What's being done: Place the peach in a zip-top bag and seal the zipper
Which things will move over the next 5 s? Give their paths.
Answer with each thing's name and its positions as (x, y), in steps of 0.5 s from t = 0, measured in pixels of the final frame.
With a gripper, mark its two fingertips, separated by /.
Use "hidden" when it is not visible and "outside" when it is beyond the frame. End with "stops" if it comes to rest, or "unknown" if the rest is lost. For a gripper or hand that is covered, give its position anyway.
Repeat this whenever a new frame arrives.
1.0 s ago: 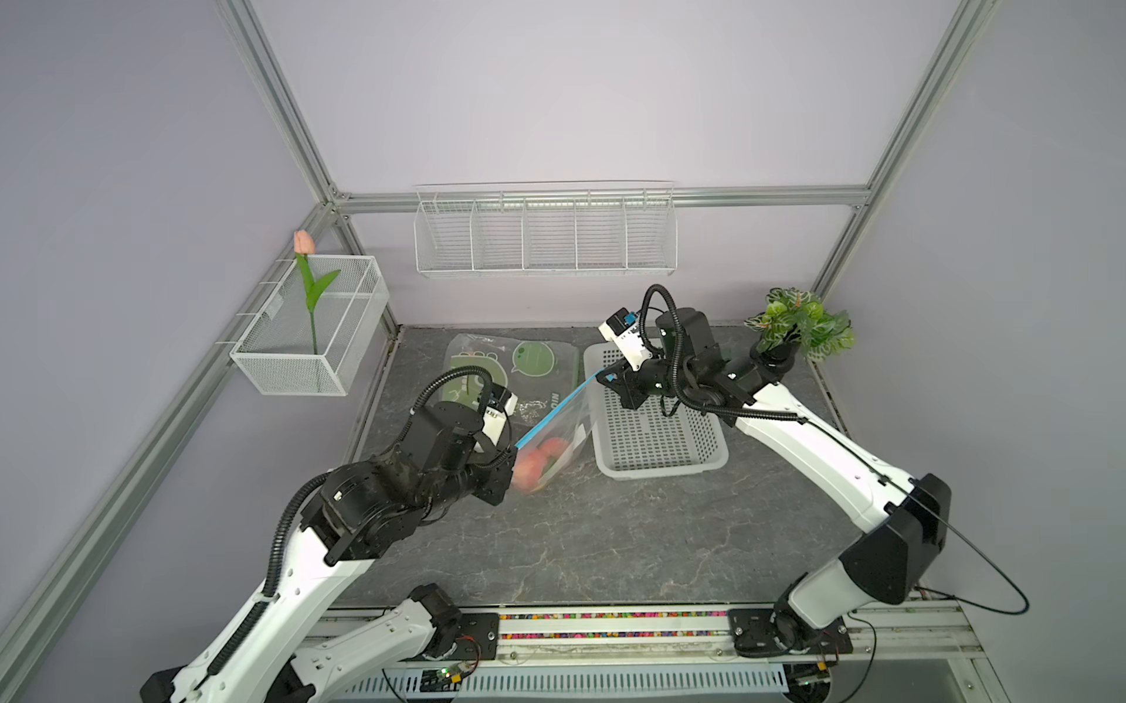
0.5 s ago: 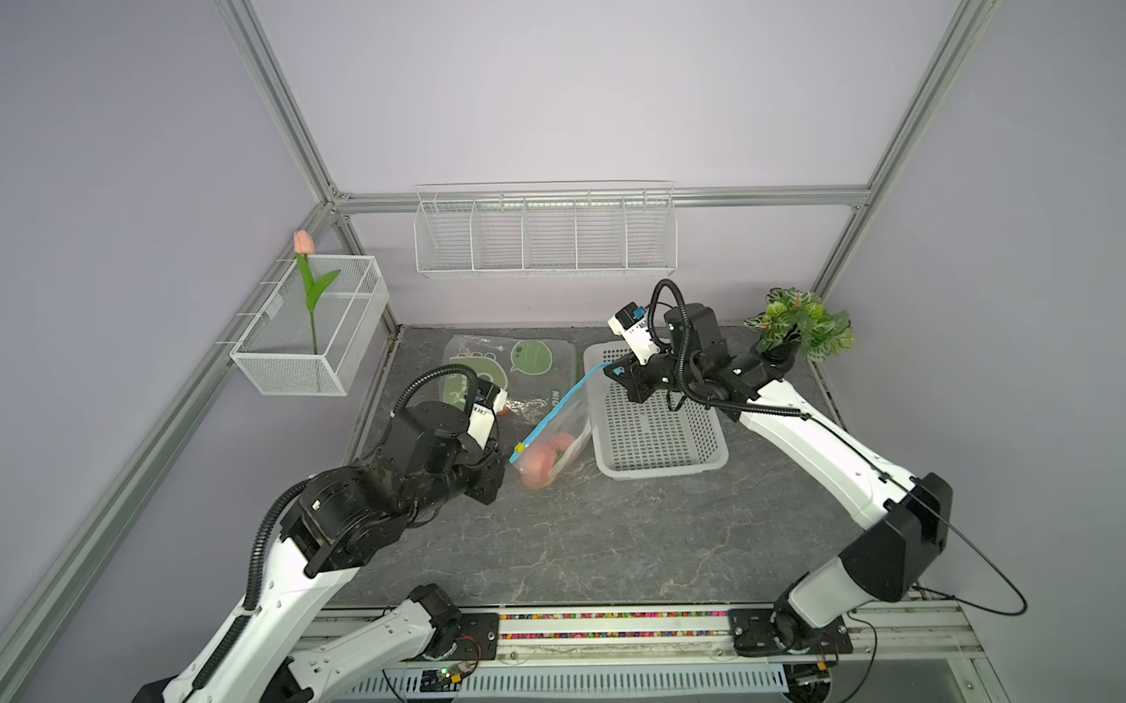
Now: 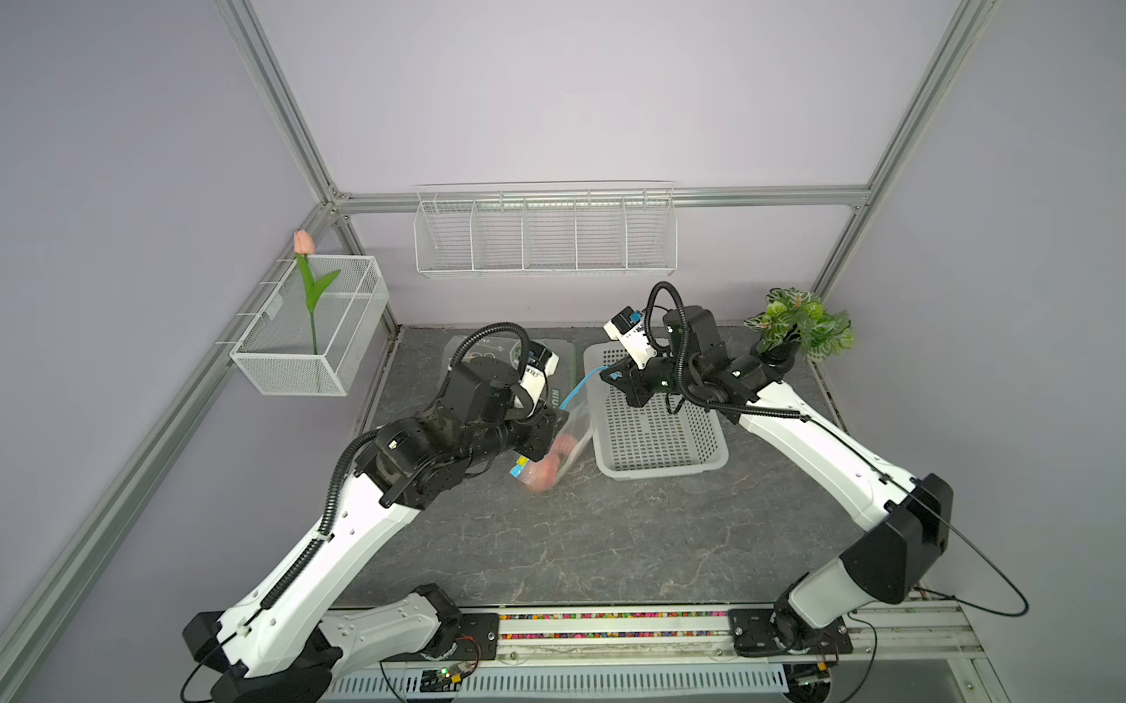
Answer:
clear zip-top bag of fruit with blue zipper: (556, 436) (556, 436) (556, 436) (536, 431) (473, 433) (404, 441) (439, 468) (459, 477) (475, 479) (492, 480) (505, 482)
robot's left gripper: (544, 405)/(566, 416) (555, 396)/(577, 406) (571, 404)/(573, 405) (544, 404)/(544, 404) (436, 411)/(436, 411) (407, 430)/(408, 430) (485, 443)/(486, 443) (524, 449)/(525, 449) (543, 457)/(543, 457) (563, 457)/(563, 457) (549, 449)/(575, 445)
robot's right gripper: (601, 374)/(602, 374) (600, 375)/(601, 374) (600, 375)/(601, 374) (596, 385)/(617, 365) (608, 377)/(634, 356) (608, 377)/(634, 357) (611, 383)/(637, 364) (614, 383)/(640, 364) (615, 384)/(642, 365) stops

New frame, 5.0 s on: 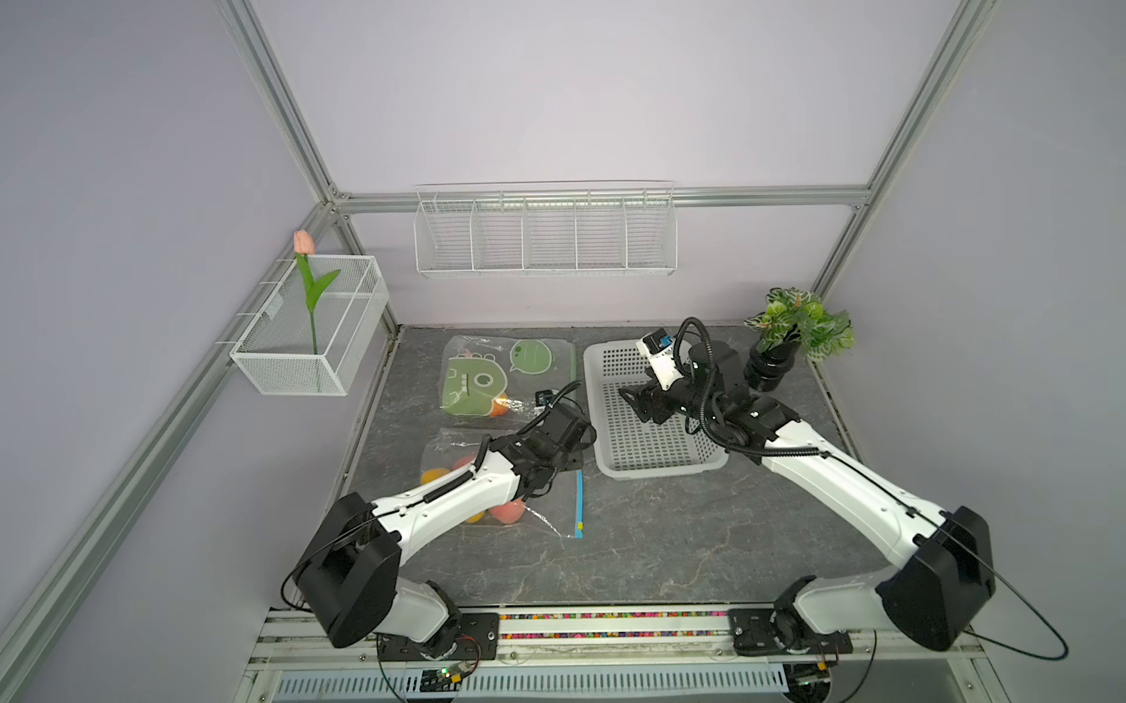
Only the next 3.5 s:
robot's left gripper: (549, 449)/(575, 445) (494, 416)/(524, 411) (433, 416)/(464, 405) (396, 435)/(429, 420) (405, 430)/(451, 415) (432, 423)/(477, 418) (433, 423)/(477, 419) (426, 416)/(469, 409)
robot's right gripper: (620, 389)/(647, 371) (652, 391)/(684, 380) (705, 401)/(742, 399) (766, 416)/(808, 427) (769, 428)/(814, 443) (748, 422)/(792, 428) (747, 423)/(786, 429) (744, 418)/(783, 423)

